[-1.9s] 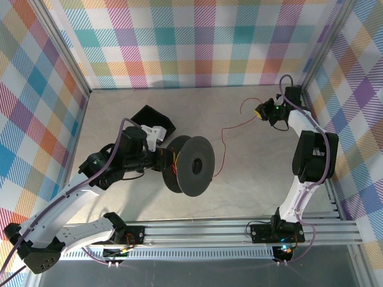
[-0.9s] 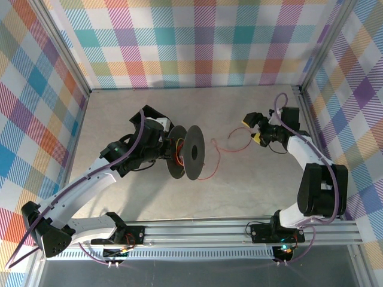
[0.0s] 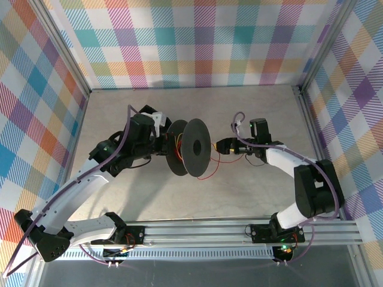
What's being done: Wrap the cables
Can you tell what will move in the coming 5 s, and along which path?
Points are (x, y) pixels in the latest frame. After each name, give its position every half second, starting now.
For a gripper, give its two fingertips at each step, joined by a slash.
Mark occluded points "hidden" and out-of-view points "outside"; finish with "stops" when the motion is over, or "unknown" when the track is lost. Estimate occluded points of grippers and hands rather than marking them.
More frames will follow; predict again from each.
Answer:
dark grey spool: (189, 148) (188, 146) (188, 145) (187, 146) (188, 148) (192, 152) (196, 156) (192, 149) (182, 133) (176, 124) (175, 125)
red cable: (202, 157) (201, 156) (200, 156) (204, 153) (207, 146) (208, 138) (209, 130) (207, 134) (203, 145) (202, 153) (203, 155)
robot's left gripper: (164, 136)/(164, 136) (162, 134)/(162, 134) (163, 135)/(163, 135) (160, 134)/(160, 134) (157, 138)/(157, 138) (166, 148)/(167, 148) (179, 151)/(179, 151) (172, 140)/(173, 140) (155, 123)/(156, 123) (146, 122)/(147, 122) (149, 122)/(150, 121)
robot's right gripper: (215, 146)/(225, 145) (208, 153)/(215, 150) (203, 157)/(208, 153) (204, 152)/(204, 152) (215, 137)/(215, 137) (220, 116)/(220, 116) (216, 91)/(216, 91) (200, 91)/(200, 92) (185, 122)/(185, 122) (196, 164)/(196, 164) (209, 160)/(210, 160)

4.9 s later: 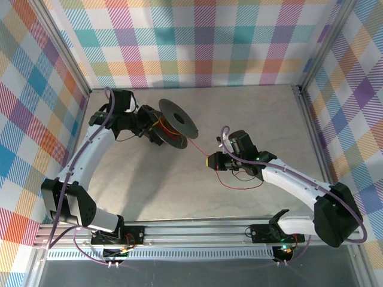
dark grey spool: (175, 124) (175, 130) (174, 134) (174, 135) (174, 133) (173, 133) (165, 129) (150, 120) (143, 112) (147, 114) (171, 129)
red cable: (203, 155) (202, 152) (199, 151) (196, 152) (199, 154) (191, 172) (178, 169) (169, 158) (163, 149) (166, 149) (187, 144)
robot's left gripper: (148, 122)/(149, 121) (151, 127)/(152, 127) (149, 131)/(149, 131) (151, 134)/(151, 133) (148, 132)/(149, 131) (149, 131)/(149, 131) (143, 131)/(143, 131) (121, 122)/(122, 122) (118, 118)/(119, 118) (121, 119)/(122, 119) (147, 121)/(148, 121)
robot's right gripper: (208, 162)/(209, 162) (208, 153)/(209, 153) (202, 146)/(203, 146) (203, 146)/(205, 146) (210, 146)/(218, 149) (213, 142)/(226, 146) (216, 150)/(229, 152) (208, 166)/(216, 168) (191, 179)/(198, 180) (200, 178)/(200, 178) (234, 152)/(235, 152)

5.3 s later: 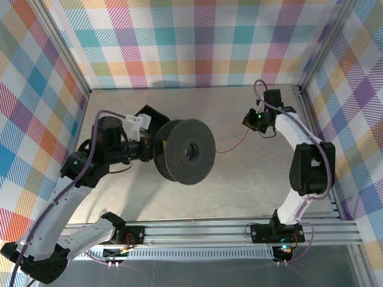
dark grey spool: (184, 151) (190, 171) (194, 166) (190, 146) (189, 141) (189, 136) (190, 133) (191, 131) (192, 129) (196, 135) (200, 143)
red cable: (197, 148) (205, 152) (206, 142) (196, 130) (193, 135) (190, 140) (191, 139) (193, 138) (195, 137) (197, 140) (199, 144)
robot's left gripper: (158, 141)/(159, 141) (170, 156)/(171, 156) (181, 150)/(182, 150) (172, 134)/(173, 134) (168, 126)/(168, 126) (164, 125)/(164, 125) (163, 125)/(163, 125) (162, 121)/(162, 121) (165, 122)/(165, 121) (180, 135)/(181, 135) (189, 132)/(190, 133)
robot's right gripper: (245, 124)/(245, 124) (250, 94)/(250, 94) (237, 70)/(238, 70) (210, 74)/(210, 74) (196, 111)/(196, 111) (190, 152)/(190, 152) (210, 163)/(211, 163) (228, 159)/(228, 159) (231, 149)/(231, 150) (228, 123)/(228, 123) (212, 108)/(212, 108)

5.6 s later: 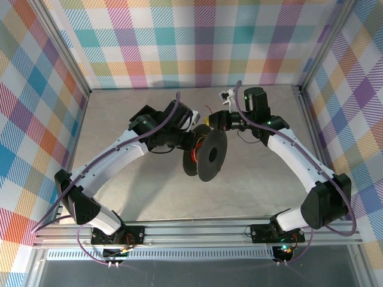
dark grey spool: (205, 152) (205, 155) (205, 157) (204, 157) (203, 156) (205, 157) (204, 161) (190, 164) (186, 164) (183, 163) (182, 162)
red cable: (201, 149) (201, 151) (200, 152) (200, 152) (200, 152) (201, 154) (200, 159) (189, 164) (185, 165) (183, 164) (182, 163)
robot's left gripper: (184, 138)/(185, 138) (186, 141)/(186, 142) (186, 141)/(187, 141) (186, 141)/(187, 142) (184, 141)/(185, 141) (186, 141)/(187, 141) (190, 144)/(190, 144) (178, 145)/(178, 146) (171, 144)/(172, 144) (170, 145)/(171, 146) (165, 146)/(166, 146)
robot's right gripper: (205, 120)/(205, 120) (205, 127)/(206, 127) (204, 124)/(207, 123) (203, 122)/(205, 121) (203, 120)/(204, 120) (205, 129)/(205, 129) (206, 147)/(206, 147) (196, 153)/(196, 153) (192, 151)/(192, 151) (187, 161)/(187, 160) (180, 165)/(180, 165)

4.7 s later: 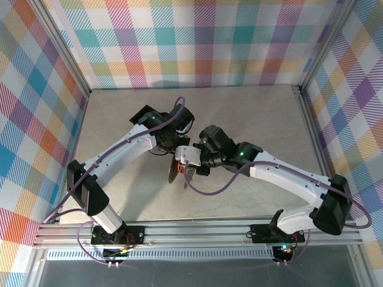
dark grey spool: (183, 163) (181, 161) (180, 160) (179, 159) (179, 156) (182, 148) (185, 144) (190, 145) (195, 146) (211, 143) (217, 142)
red cable: (182, 164) (181, 162) (181, 160) (179, 159) (179, 156) (180, 149) (183, 146) (188, 147) (193, 148) (209, 147) (216, 147)
robot's left gripper: (170, 144)/(170, 145) (164, 145)/(165, 145) (164, 145)/(165, 145) (162, 144)/(163, 144) (164, 135)/(165, 135) (165, 133)/(165, 133) (154, 140)/(154, 140) (137, 146)/(138, 146) (159, 144)/(159, 143) (192, 139)/(193, 139) (194, 144)/(197, 140)
robot's right gripper: (185, 162)/(185, 162) (179, 165)/(179, 165) (177, 169)/(177, 169) (176, 169)/(176, 169) (178, 183)/(176, 177) (183, 195)/(184, 179) (209, 179)/(223, 161) (202, 180)/(218, 164) (225, 154)/(242, 154) (232, 158)/(248, 162) (233, 160)/(250, 164)

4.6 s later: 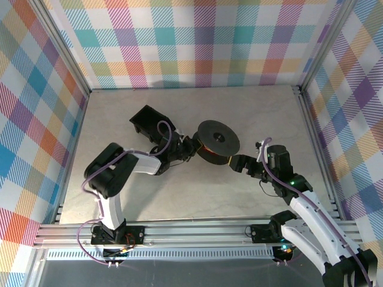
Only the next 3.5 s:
robot's left gripper: (195, 141)/(196, 140) (190, 146)/(196, 139) (171, 150)/(184, 141) (125, 152)/(147, 144) (93, 155)/(115, 144) (95, 162)/(114, 151) (98, 153)/(118, 144) (107, 147)/(127, 141)
robot's right gripper: (232, 159)/(248, 163) (234, 160)/(250, 164) (234, 162)/(250, 165) (247, 156)/(268, 157) (266, 148)/(287, 153) (271, 144)/(292, 150) (260, 141)/(280, 143) (253, 136)/(273, 135)

